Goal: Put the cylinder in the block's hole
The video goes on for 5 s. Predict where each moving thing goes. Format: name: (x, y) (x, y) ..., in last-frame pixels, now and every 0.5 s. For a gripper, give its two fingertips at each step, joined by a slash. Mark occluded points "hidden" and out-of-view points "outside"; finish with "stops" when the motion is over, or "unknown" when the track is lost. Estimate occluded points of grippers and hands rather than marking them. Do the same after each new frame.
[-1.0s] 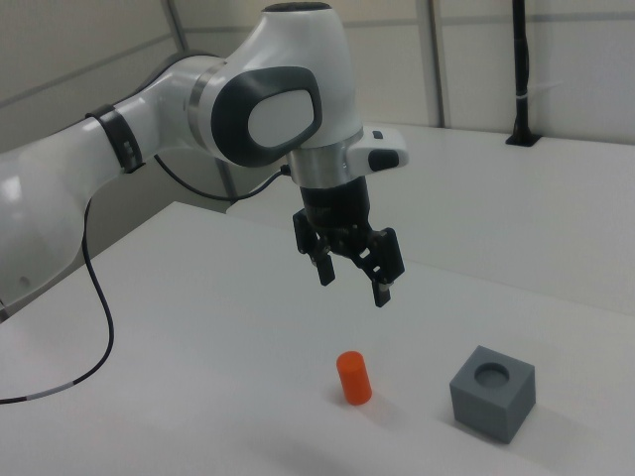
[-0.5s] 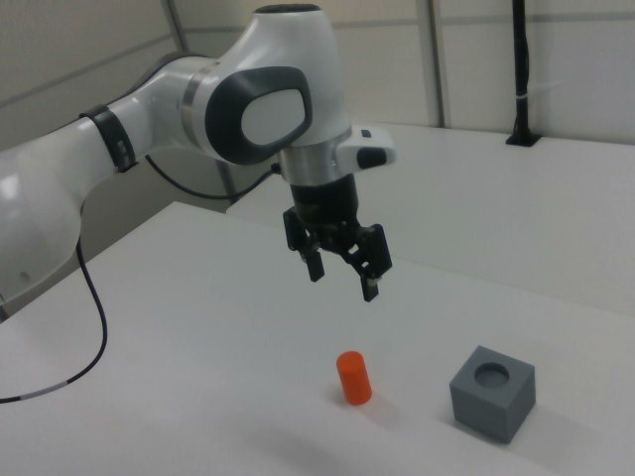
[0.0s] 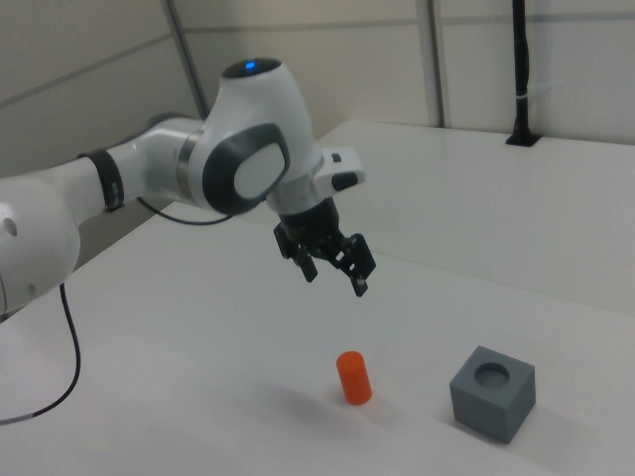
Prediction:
orange cylinder: (354, 378) (354, 378) (354, 378) (357, 372) (360, 365) (384, 347) (432, 328) (459, 347) (483, 363) (489, 361) (490, 361)
gripper: (361, 292)/(315, 279) (356, 337)/(311, 324) (375, 361)/(331, 351) (376, 376)/(338, 369) (364, 377)/(340, 372) (391, 341)/(368, 333) (452, 333)/(429, 319) (490, 354)/(465, 338) (494, 365)/(470, 348) (498, 365)/(474, 349) (502, 361)/(463, 336)

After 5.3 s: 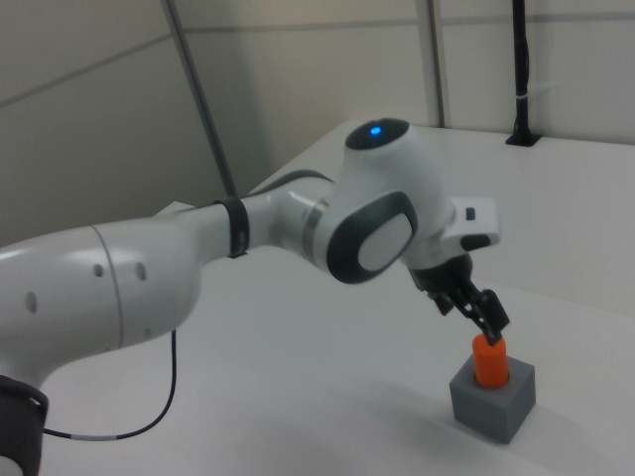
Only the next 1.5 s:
gripper: (494, 339)/(450, 313) (409, 309)/(366, 286) (377, 300)/(334, 282) (377, 304)/(332, 288)

